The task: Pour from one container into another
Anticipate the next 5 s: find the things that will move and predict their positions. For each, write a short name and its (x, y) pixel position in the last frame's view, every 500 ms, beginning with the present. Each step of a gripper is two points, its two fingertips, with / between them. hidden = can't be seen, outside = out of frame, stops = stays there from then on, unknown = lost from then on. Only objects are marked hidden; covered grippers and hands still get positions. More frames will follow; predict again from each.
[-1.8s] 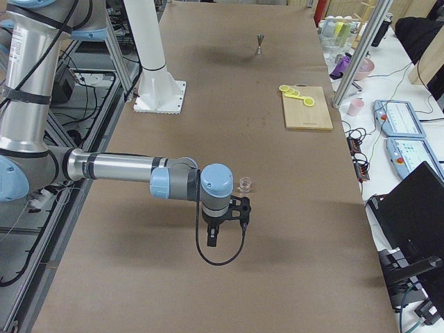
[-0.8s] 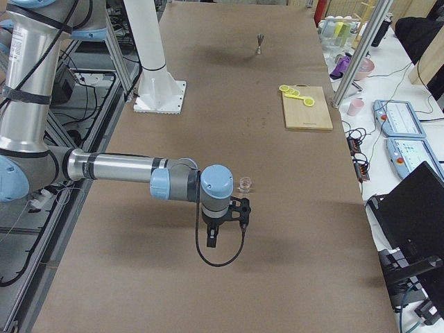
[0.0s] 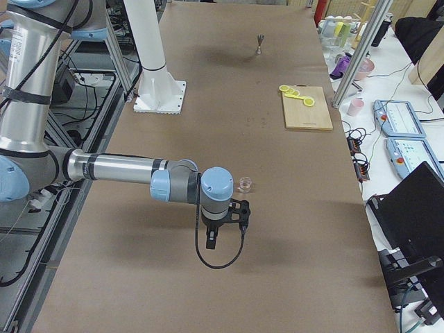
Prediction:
robot's left gripper: outside/(254, 0) outside outside outside outside outside/(276, 2) (280, 6)/(279, 12) (278, 14)/(277, 21) (270, 22)/(269, 29) (260, 26)/(259, 33) (256, 30)/(256, 37)
robot's right gripper: (214, 219)/(211, 244) (214, 219)/(211, 244) (214, 220)/(211, 245) (214, 221)/(211, 245) (214, 220)/(211, 245) (214, 220)/(212, 245) (214, 220)/(212, 245) (221, 218)/(219, 242) (225, 213)/(223, 238) (228, 205)/(229, 229) (232, 195)/(238, 218)

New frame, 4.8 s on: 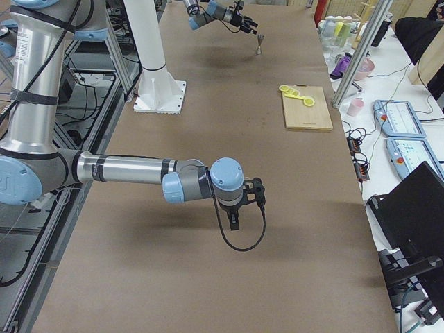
robot's left gripper: (258, 29)/(257, 35) (255, 34)/(255, 39) (255, 35)/(255, 41) (256, 38)/(257, 45) (257, 40)/(258, 47) (259, 42)/(260, 49) stops
robot's right gripper: (231, 200)/(235, 224) (232, 183)/(242, 203) (238, 173)/(254, 187) (237, 183)/(255, 194) (239, 180)/(257, 191) (238, 181)/(256, 191) (239, 178)/(256, 188) stops

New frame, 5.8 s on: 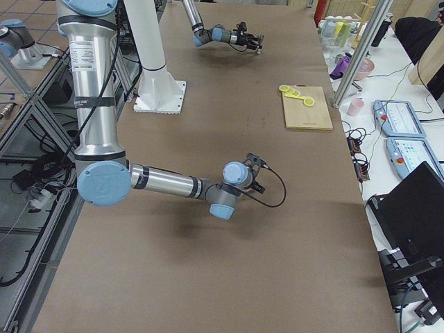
small clear glass cup: (245, 185) (245, 185) (245, 185) (245, 185) (245, 185) (245, 185) (244, 185) (244, 185) (246, 169) (249, 150) (253, 132)
robot's left gripper: (260, 42)/(262, 49) (260, 43)/(262, 49) (260, 43)/(262, 50) (261, 49)/(261, 51) (261, 48)/(262, 51) (261, 48)/(262, 50) (262, 48)/(262, 50) (262, 48)/(262, 50) (263, 47)/(263, 48) (263, 46)/(264, 47) (260, 52)/(260, 53)
robot's right gripper: (244, 178)/(260, 189) (244, 177)/(259, 188) (242, 178)/(258, 189) (241, 180)/(255, 190) (241, 181)/(253, 190) (240, 182)/(252, 190) (241, 184)/(249, 189) (241, 182)/(249, 187) (241, 175)/(249, 180) (243, 160)/(252, 165) (247, 131)/(255, 136)

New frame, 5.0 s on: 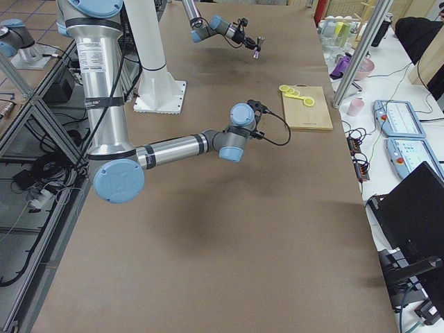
small clear glass cup: (253, 133) (254, 123) (256, 112) (255, 108) (252, 104) (250, 102) (249, 103) (247, 104) (246, 104) (245, 102) (244, 100)
steel jigger: (258, 48) (257, 53) (256, 59) (259, 65) (264, 71) (266, 75) hidden hidden hidden hidden (247, 96)
robot's left gripper: (260, 51)/(260, 52) (261, 56)/(260, 57) (258, 64)/(257, 66) (258, 72)/(256, 74) (265, 80)/(262, 81) (269, 82)/(265, 83) (266, 85)/(262, 85) (257, 92)/(254, 92) (254, 98)/(250, 98) (251, 101)/(247, 102) (251, 103)/(247, 104)
robot's right gripper: (247, 133)/(255, 137) (249, 120)/(258, 124) (253, 111)/(262, 114) (251, 107)/(260, 110) (248, 104)/(257, 106) (247, 103)/(256, 105) (247, 103)/(255, 106) (246, 105)/(254, 109) (242, 104)/(251, 108) (242, 102)/(250, 106) (241, 100)/(248, 105)

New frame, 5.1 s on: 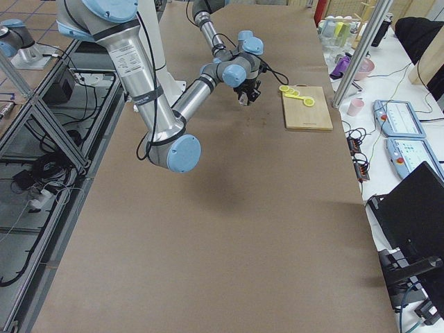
small clear glass cup: (243, 99) (243, 98) (243, 97) (243, 96) (244, 95) (246, 93) stops

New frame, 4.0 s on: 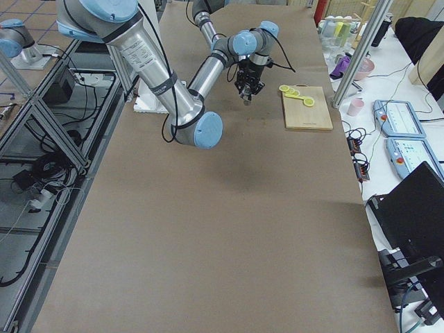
small clear glass cup: (246, 90) (246, 90) (246, 90) (246, 89) (245, 90) (245, 90) (244, 90) (243, 90) (242, 98) (241, 108) (238, 129)
robot's left gripper: (250, 103)/(246, 103) (250, 103)/(246, 103) (250, 103)/(246, 103) (250, 103)/(246, 103) (250, 102)/(246, 103) (250, 102)/(246, 103) (250, 102)/(246, 103) (250, 102)/(246, 103) (250, 101)/(246, 102) (252, 98)/(248, 98) (254, 89)/(250, 89)
robot's right gripper: (241, 95)/(248, 100) (240, 95)/(248, 100) (241, 95)/(248, 100) (241, 95)/(248, 100) (240, 95)/(248, 100) (240, 94)/(247, 99) (240, 93)/(248, 98) (238, 93)/(246, 98) (240, 97)/(249, 101) (236, 111)/(245, 115) (233, 132)/(243, 136)

